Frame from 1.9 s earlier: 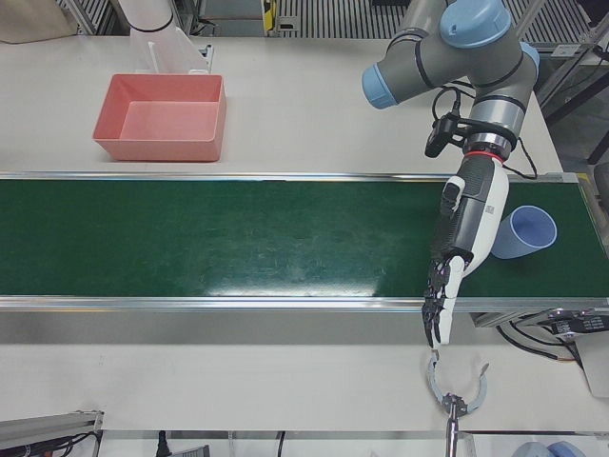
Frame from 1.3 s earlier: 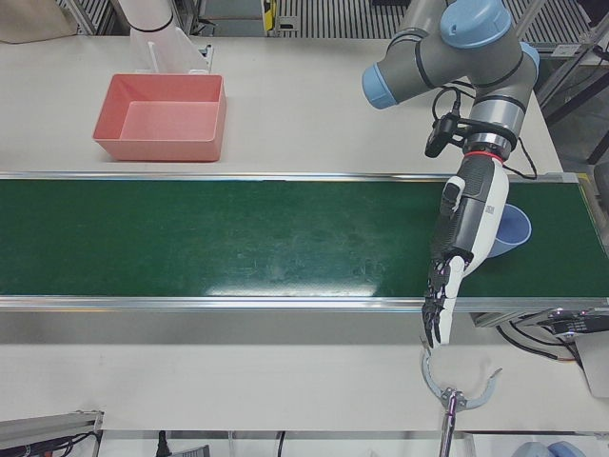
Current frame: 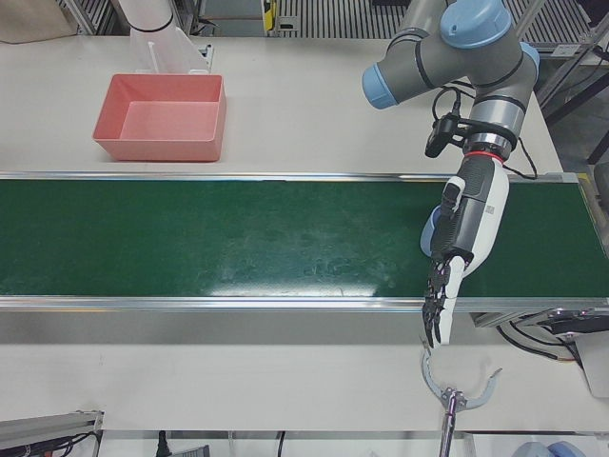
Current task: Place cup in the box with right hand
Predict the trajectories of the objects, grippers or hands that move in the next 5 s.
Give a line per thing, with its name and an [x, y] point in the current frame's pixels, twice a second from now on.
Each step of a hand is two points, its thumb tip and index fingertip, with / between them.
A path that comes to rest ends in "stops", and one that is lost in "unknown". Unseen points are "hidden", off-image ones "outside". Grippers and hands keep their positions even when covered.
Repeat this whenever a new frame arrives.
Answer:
blue plastic cup: [447, 230] [425, 230] [404, 229] [384, 229] [364, 229] [345, 229] [325, 229] [305, 229] [285, 229] [265, 229] [244, 228]

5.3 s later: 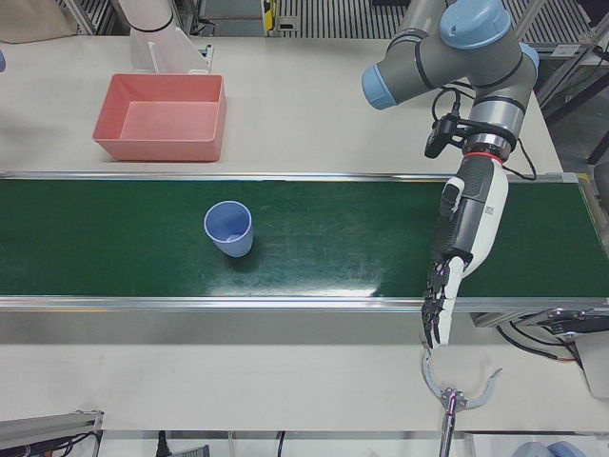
blue plastic cup: [229, 228] [210, 228] [190, 228] [170, 228] [150, 228] [129, 228] [109, 228] [88, 228] [69, 228] [50, 228] [31, 228]

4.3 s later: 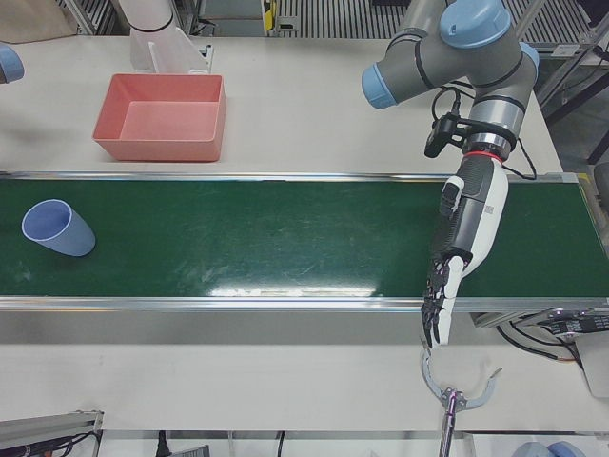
blue plastic cup: [58, 228] [40, 228] [21, 228] [6, 228] hidden hidden hidden hidden hidden hidden hidden

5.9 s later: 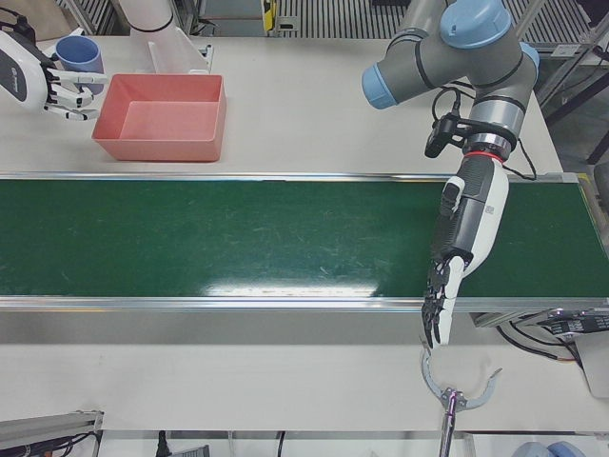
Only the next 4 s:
blue plastic cup: [82, 64] [105, 84] [127, 103] [149, 119] [164, 111] [176, 106] stops
left robot hand: [82, 31]/[108, 79] [91, 38]/[118, 85] [100, 44]/[128, 91] [108, 49]/[137, 96] outside outside outside outside outside

